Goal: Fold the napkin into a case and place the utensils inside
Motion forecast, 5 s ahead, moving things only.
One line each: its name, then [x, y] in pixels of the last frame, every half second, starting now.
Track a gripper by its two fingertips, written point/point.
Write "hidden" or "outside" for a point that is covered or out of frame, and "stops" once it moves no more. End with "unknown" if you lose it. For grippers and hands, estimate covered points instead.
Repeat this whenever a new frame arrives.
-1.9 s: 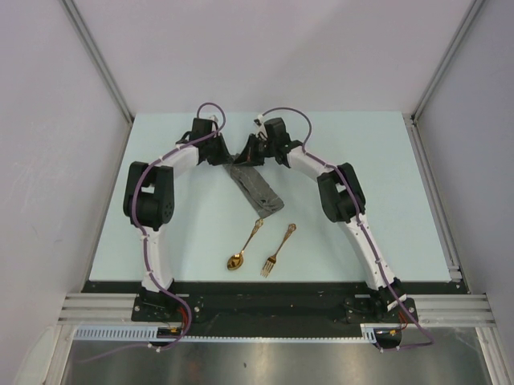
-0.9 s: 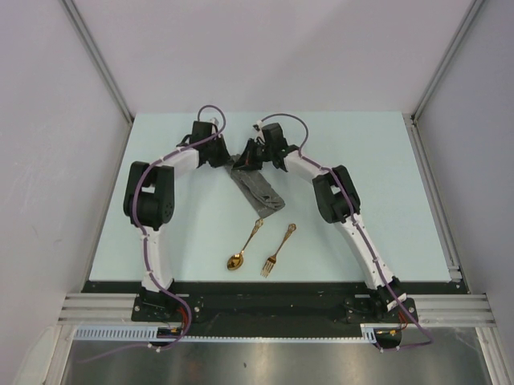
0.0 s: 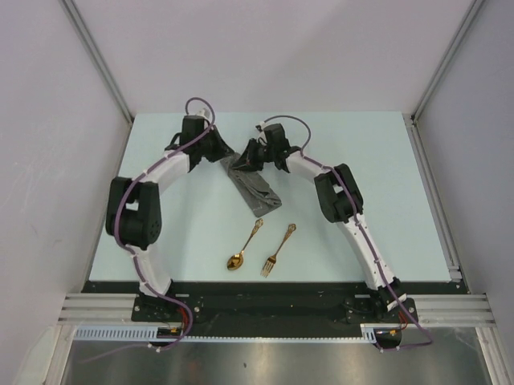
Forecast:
grey cloth napkin: [251, 184] [251, 184] [251, 184] [251, 184] [251, 184] [254, 182] [269, 181] [278, 179] [282, 178] [286, 177] [288, 176]
robot's left gripper: [233, 152]/[233, 152] [236, 155]/[236, 155] [238, 172]/[238, 172] [238, 171]/[238, 171] [237, 172]/[237, 172] [239, 172]/[239, 172] [250, 178]/[250, 178] [272, 172]/[272, 172] [281, 162]/[281, 162] [272, 162]/[272, 162] [268, 151]/[268, 151]
robot's right gripper: [234, 168]/[235, 168] [239, 170]/[257, 166] [241, 197]/[260, 184] [245, 201]/[260, 189] [249, 200]/[257, 193] [255, 195]/[255, 195] [278, 190]/[278, 190] [297, 182]/[299, 185] [301, 172]/[309, 175] [294, 205]/[296, 205] [292, 201]/[298, 201]

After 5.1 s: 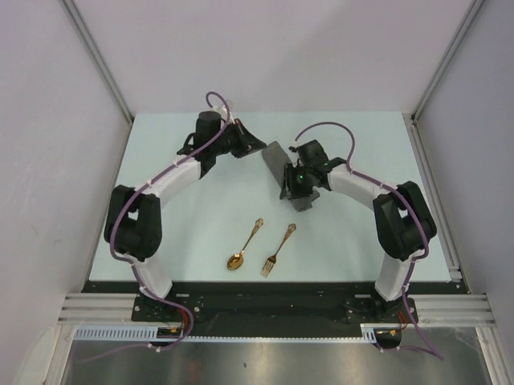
grey cloth napkin: [289, 176] [291, 175] [298, 168] [304, 159] [304, 159] [307, 165] [310, 172] stops
gold fork: [278, 251] [278, 251] [278, 251] [278, 251] [278, 251] [278, 251] [278, 251] [278, 251] [278, 251] [266, 234] [266, 225]
robot's left gripper: [265, 145]/[265, 145] [259, 147]/[260, 147] [266, 138]/[270, 136] [272, 151]/[276, 150] [279, 161]/[282, 160] [286, 174]/[287, 173] [283, 189]/[291, 186] [268, 213]/[282, 215] [261, 264]/[274, 270] [266, 251]/[266, 251] [263, 238]/[263, 238]
robot's right gripper: [282, 198]/[289, 198] [285, 206]/[290, 206] [330, 171]/[335, 173] [328, 166]/[334, 169] [321, 171]/[326, 174] [318, 171]/[323, 174] [323, 186]/[335, 191] [318, 195]/[338, 202] [307, 210]/[327, 210] [291, 220]/[306, 204] [269, 241]/[273, 219]

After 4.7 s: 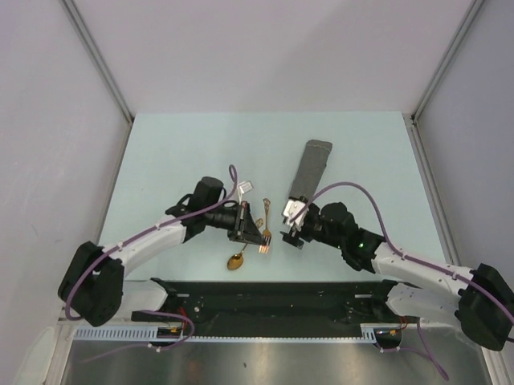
gold fork: [266, 227] [267, 224] [268, 221] [279, 210] [293, 197] [293, 200] [296, 198] [311, 175] [325, 155] [329, 148] [331, 143]
robot's left gripper: [266, 242]/[266, 242] [263, 238]/[263, 238] [266, 232]/[266, 232] [273, 207]/[274, 202] [273, 222]/[281, 220] [287, 220]/[287, 220] [287, 223]/[287, 223] [285, 219]/[287, 218] [300, 178]/[300, 178] [305, 187]/[305, 187] [305, 191]/[305, 191]
robot's right gripper: [281, 231]/[290, 209] [268, 233]/[273, 212] [263, 219]/[267, 204] [270, 212]/[270, 212] [284, 200]/[285, 199] [285, 195]/[289, 196] [300, 177]/[302, 177] [310, 171]/[310, 171] [342, 136]/[342, 136] [347, 125]/[347, 125] [344, 125]/[344, 125]

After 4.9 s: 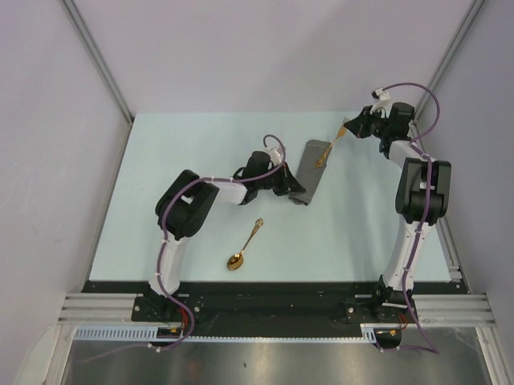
gold fork: [332, 142] [327, 147] [322, 153] [315, 163] [309, 172] [307, 176] stops
gold spoon: [243, 247] [243, 247] [243, 247] [243, 247] [243, 247] [243, 247] [243, 247] [245, 247] [251, 245] [264, 232] [271, 234]
robot's left gripper: [306, 190]/[306, 190] [302, 189]/[302, 189] [301, 191]/[301, 191] [302, 190]/[302, 190] [301, 190]/[301, 190] [295, 188]/[301, 186] [250, 212]/[262, 214] [238, 241]/[247, 244] [252, 245]/[252, 245] [267, 229]/[267, 229] [264, 220]/[269, 220]
robot's right gripper: [345, 125]/[345, 125] [336, 130]/[336, 130] [332, 136]/[332, 136] [322, 146]/[322, 146] [316, 153]/[316, 153] [310, 156]/[315, 158] [322, 126]/[343, 128] [303, 172]/[329, 170] [305, 189]/[329, 189] [275, 199]/[291, 202] [261, 204]/[261, 204]

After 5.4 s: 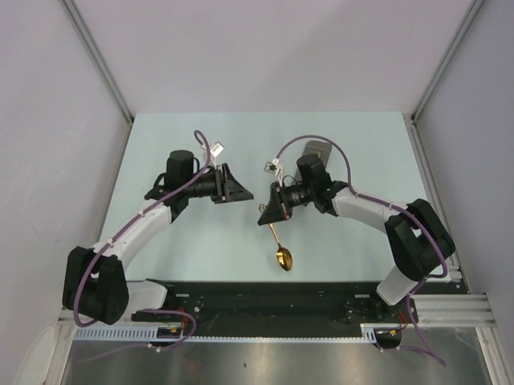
gold spoon: [277, 241] [276, 245] [276, 247] [280, 244] [272, 187] [266, 167] [264, 168] [296, 159] [342, 143] [346, 142] [340, 142]
robot's left gripper: [248, 198]/[253, 196] [257, 205]/[259, 205] [260, 210]/[262, 210] [260, 209]/[260, 209] [238, 171]/[238, 171] [229, 159]/[229, 159] [228, 164]/[228, 164] [243, 178]/[250, 177] [292, 190]/[292, 190] [306, 192]/[306, 192] [306, 195]/[306, 195]
robot's right gripper: [258, 223]/[258, 223] [256, 229]/[256, 229] [254, 230]/[254, 230] [258, 227]/[258, 223] [284, 186]/[302, 188] [282, 169]/[291, 181] [286, 165]/[287, 167] [314, 145]/[314, 145] [362, 127]/[362, 127] [361, 128]/[361, 128] [352, 127]/[352, 127]

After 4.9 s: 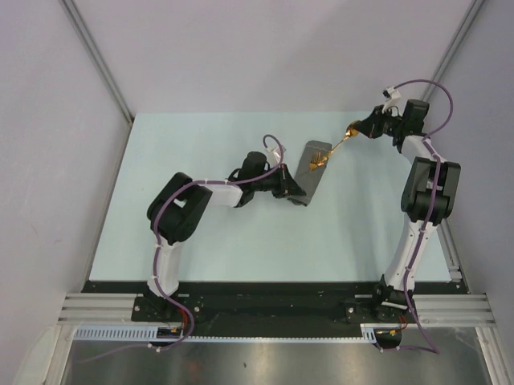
gold spoon: [341, 141] [335, 145] [326, 150] [320, 157] [311, 164] [307, 169] [305, 171] stops
robot's left gripper: [306, 194]/[306, 194] [305, 198]/[305, 198] [304, 200]/[304, 200] [302, 202]/[302, 202] [302, 204]/[302, 204] [302, 205]/[302, 205] [302, 205]/[302, 205] [302, 205]/[302, 205] [302, 205]/[302, 205] [303, 203]/[303, 203] [304, 197]/[304, 197]
robot's right gripper: [354, 127]/[354, 127] [348, 129]/[348, 129] [336, 134]/[336, 134] [331, 142]/[331, 142] [318, 146]/[318, 146] [314, 150]/[314, 150] [307, 154]/[307, 154] [308, 153]/[308, 153] [308, 154]/[309, 154] [307, 149]/[315, 148] [317, 133]/[329, 131]

